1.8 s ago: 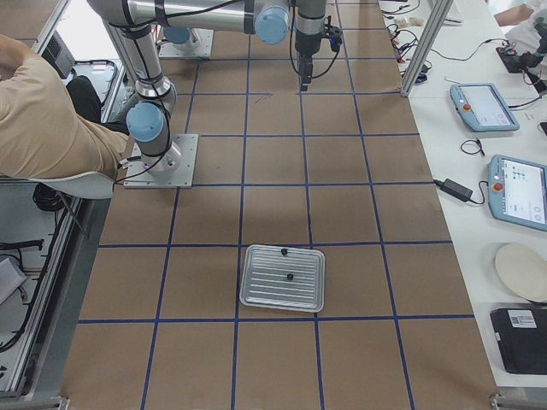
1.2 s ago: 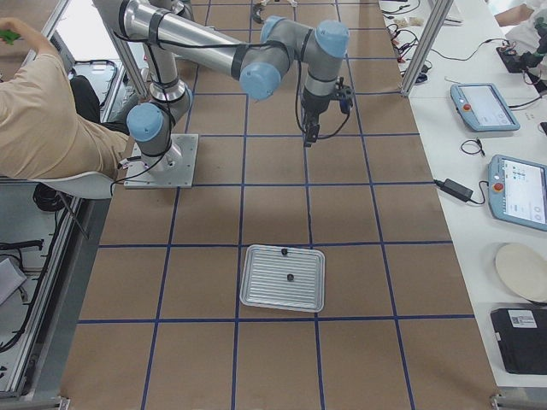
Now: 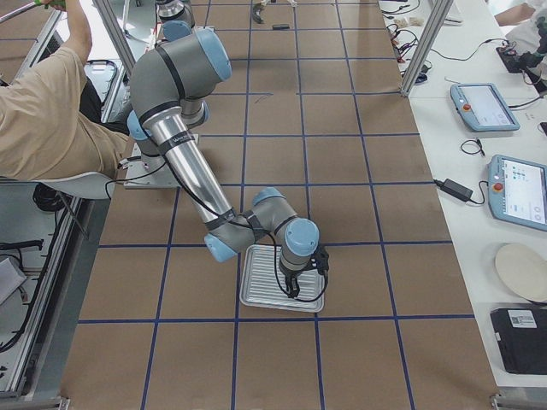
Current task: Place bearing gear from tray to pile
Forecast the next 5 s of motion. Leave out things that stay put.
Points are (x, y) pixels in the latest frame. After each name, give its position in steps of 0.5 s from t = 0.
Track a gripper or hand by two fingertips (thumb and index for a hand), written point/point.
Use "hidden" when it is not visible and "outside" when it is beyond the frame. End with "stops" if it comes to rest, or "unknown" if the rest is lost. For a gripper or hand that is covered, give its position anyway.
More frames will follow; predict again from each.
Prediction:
small black bearing gear: hidden hidden hidden hidden hidden hidden hidden (322, 147) (305, 103) (291, 89) (280, 85)
hand on the right: (53, 3)/(45, 1) outside outside (7, 43)/(1, 39) (6, 47)/(1, 43) outside outside outside (3, 42)/(0, 38) (6, 39)/(2, 35) (9, 37)/(5, 32)
robot's right gripper: (285, 266)/(289, 292) (284, 264)/(287, 289) (287, 266)/(289, 290) (290, 265)/(292, 286) (291, 269)/(292, 282) (289, 272)/(290, 278) (314, 227)/(316, 233) (321, 151)/(324, 156) (305, 96)/(306, 100) (282, 78)/(282, 81) (283, 77)/(283, 83)

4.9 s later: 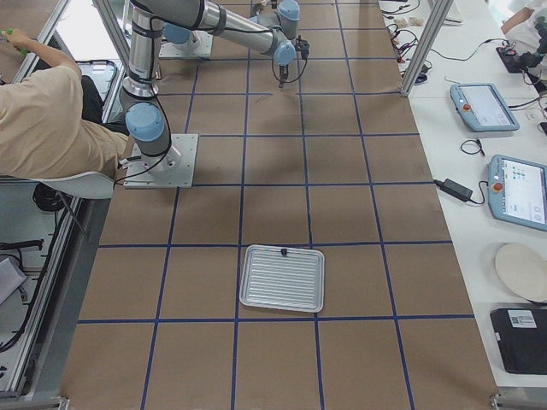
small black bearing gear: (280, 85) (280, 85) (280, 85) (280, 85) (280, 85) (280, 85) (280, 85) (283, 77) (287, 66) (288, 47) (285, 22)
hand on the right: (9, 37)/(4, 32) (12, 38)/(9, 32) (19, 40)/(17, 35) (62, 64)/(66, 60) (99, 84)/(107, 81) (101, 83)/(108, 79) (102, 82)/(110, 77) (96, 80)/(104, 74) (86, 78)/(94, 71) (83, 73)/(91, 65) (87, 66)/(96, 57)
robot's left gripper: outside/(274, 9) (275, 1)/(274, 13) (274, 18)/(273, 30) (278, 39)/(276, 51) (282, 59)/(279, 70) (283, 70)/(281, 81) (285, 75)/(282, 85) (282, 82)/(281, 87) (285, 75)/(284, 78) (292, 40)/(291, 43) (287, 17)/(286, 19)
robot's right gripper: (281, 77)/(282, 82) (294, 74)/(298, 87) (304, 94)/(313, 108) (307, 140)/(323, 155) (293, 191)/(316, 203) (278, 234)/(303, 242) (276, 247)/(302, 251) (275, 249)/(301, 252) (275, 250)/(298, 253) (277, 251)/(295, 254) (281, 253)/(289, 254)

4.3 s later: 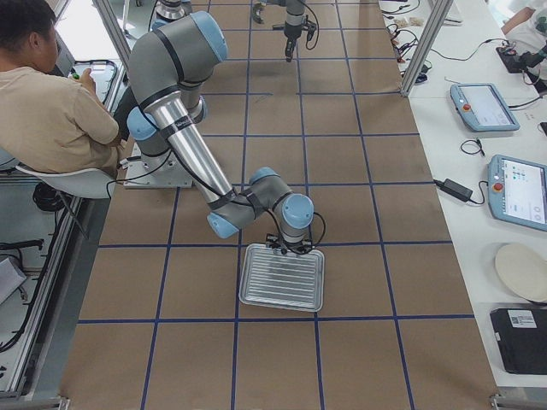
small black bearing gear: (289, 60) (286, 35) (283, 12) (278, 9) (278, 13) hidden hidden hidden hidden hidden hidden
small black bearing gear: (284, 251) (284, 252) (285, 252) (295, 236) (306, 181) (295, 131) (282, 82) (281, 83) stops
hand on the right: (81, 77)/(89, 69) (85, 69)/(93, 61) (88, 62)/(97, 54) (80, 56)/(92, 60) (82, 57)/(95, 61) (83, 58)/(96, 62) (84, 59)/(97, 62) (84, 58)/(96, 62) (84, 57)/(96, 61) outside outside
robot's left gripper: (289, 59)/(288, 62) (290, 26)/(289, 29) (283, 11)/(282, 14) (276, 9)/(276, 11) (277, 13)/(276, 15) (277, 12)/(276, 17) (281, 5)/(279, 13) outside/(282, 8) (285, 3)/(284, 12) (285, 24)/(286, 34) (286, 43)/(287, 54)
robot's right gripper: (276, 250)/(297, 253) (280, 252)/(291, 254) (280, 253)/(287, 255) (288, 235)/(294, 238) (301, 180)/(307, 183) (298, 118)/(302, 121) (280, 79)/(282, 82) (273, 74)/(274, 78) (288, 72)/(291, 84) (300, 66)/(305, 81) (298, 52)/(303, 67)

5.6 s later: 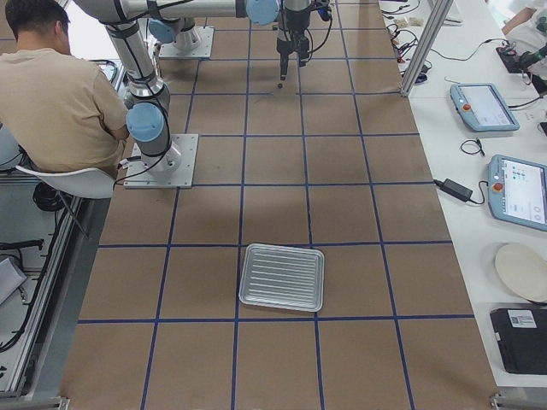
robot's left gripper: (282, 67)/(282, 79) (280, 76)/(279, 87) (280, 82)/(279, 88) (288, 73)/(287, 77) (295, 41)/(295, 45) (288, 19)/(288, 22) (278, 8)/(277, 11) (274, 9)/(273, 11) (273, 10)/(272, 13) (273, 10)/(272, 13) (275, 5)/(273, 11)
robot's right gripper: (295, 50)/(302, 66) (293, 52)/(298, 68) (291, 53)/(294, 69) (291, 53)/(293, 70) stops

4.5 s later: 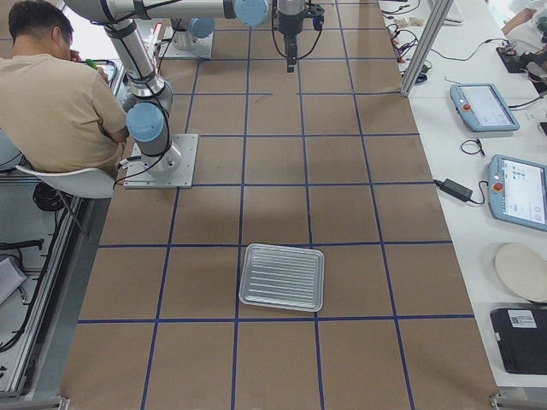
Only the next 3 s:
robot's left gripper: (273, 10)/(272, 13) (275, 5)/(273, 10) outside/(284, 2) outside outside/(282, 8) outside/(273, 3) outside/(271, 2)

